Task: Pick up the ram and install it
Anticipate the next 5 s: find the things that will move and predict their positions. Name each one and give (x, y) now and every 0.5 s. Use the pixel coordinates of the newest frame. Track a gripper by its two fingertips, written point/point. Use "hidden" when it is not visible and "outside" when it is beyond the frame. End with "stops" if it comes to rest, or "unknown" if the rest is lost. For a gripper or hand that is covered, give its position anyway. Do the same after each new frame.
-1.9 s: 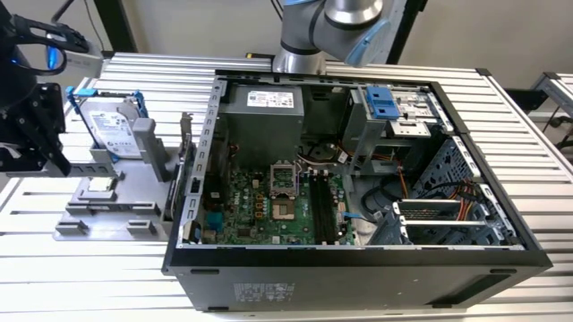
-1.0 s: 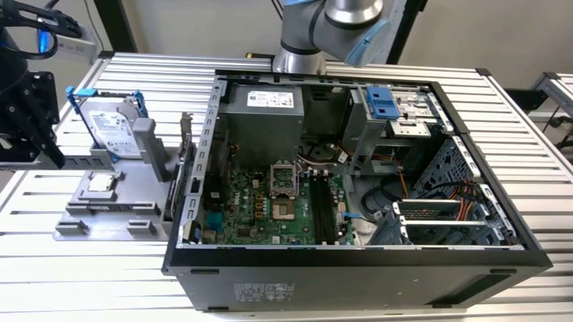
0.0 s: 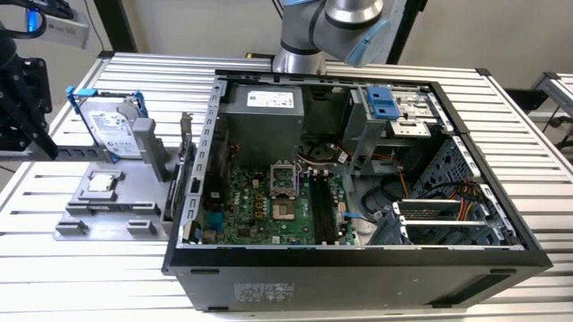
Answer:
RAM stick: (48, 153) (44, 148) (42, 147) (42, 147) (49, 147) (56, 147) (64, 147) (73, 147) (81, 147) (91, 147) (100, 147)
gripper: (49, 155)/(49, 155) (45, 150)/(45, 150) (43, 147)/(43, 147) (43, 147)/(43, 147) (49, 147)/(49, 147) (56, 147)/(56, 147) (64, 147)/(64, 147) (73, 148)/(73, 148) (82, 148)/(82, 148) (92, 148)/(92, 148) (101, 148)/(101, 148)

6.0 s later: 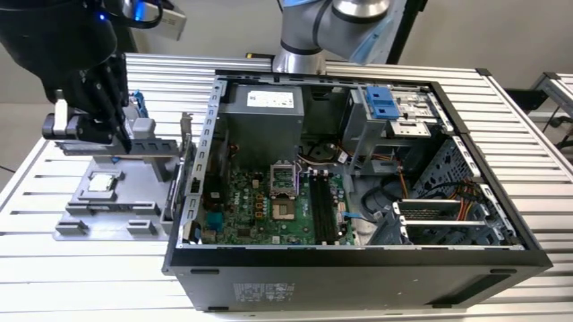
RAM stick: (118, 148) (128, 148) (137, 148) (147, 148) (156, 148) (165, 148) (174, 148) (184, 148) (194, 148) (205, 148) (216, 148)
gripper: (122, 148)/(122, 148) (132, 148)/(132, 148) (141, 149)/(141, 149) (152, 149)/(152, 149) (161, 149)/(161, 149) (170, 149)/(170, 149) (179, 149)/(179, 149) (189, 149)/(189, 149) (199, 149)/(199, 149) (209, 149)/(209, 149) (219, 150)/(219, 150)

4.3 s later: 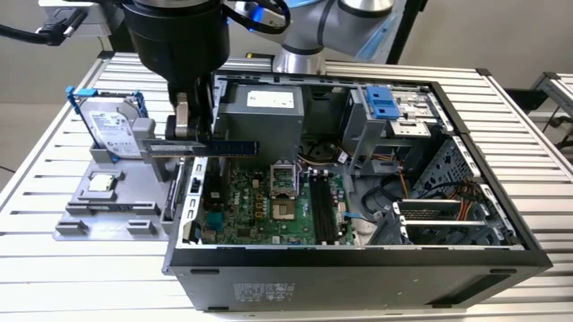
RAM stick: (201, 148) (212, 148) (222, 148) (233, 148) (244, 148) (256, 148) (271, 148) (285, 148) (300, 148) (311, 148) (321, 148)
gripper: (205, 149)/(205, 149) (215, 150)/(215, 150) (225, 150)/(225, 150) (235, 150)/(235, 150) (247, 150)/(247, 150) (259, 150)/(259, 150) (272, 150)/(272, 150) (287, 150)/(287, 150) (302, 151)/(302, 151) (317, 151)/(317, 151) (329, 151)/(329, 151)

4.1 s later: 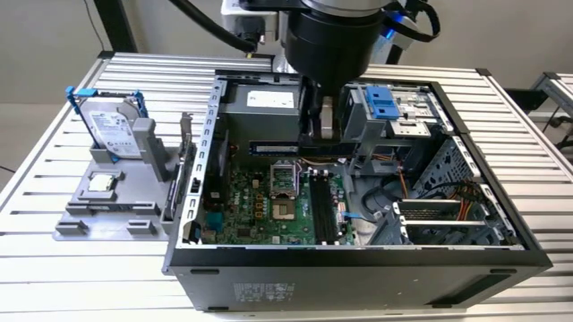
RAM stick: (304, 148) (313, 148) (323, 148) (333, 148) (339, 147) (339, 144) (340, 139) (342, 134) (348, 128) (353, 125) (353, 125)
gripper: (305, 151)/(305, 151) (320, 151)/(320, 151) (331, 151)/(331, 151) (338, 151)/(338, 151) (340, 151)/(340, 151) (341, 148)/(341, 148) (341, 142)/(341, 142) (342, 136)/(342, 136) (347, 130)/(347, 130) (352, 128)/(352, 128) (354, 128)/(354, 128)

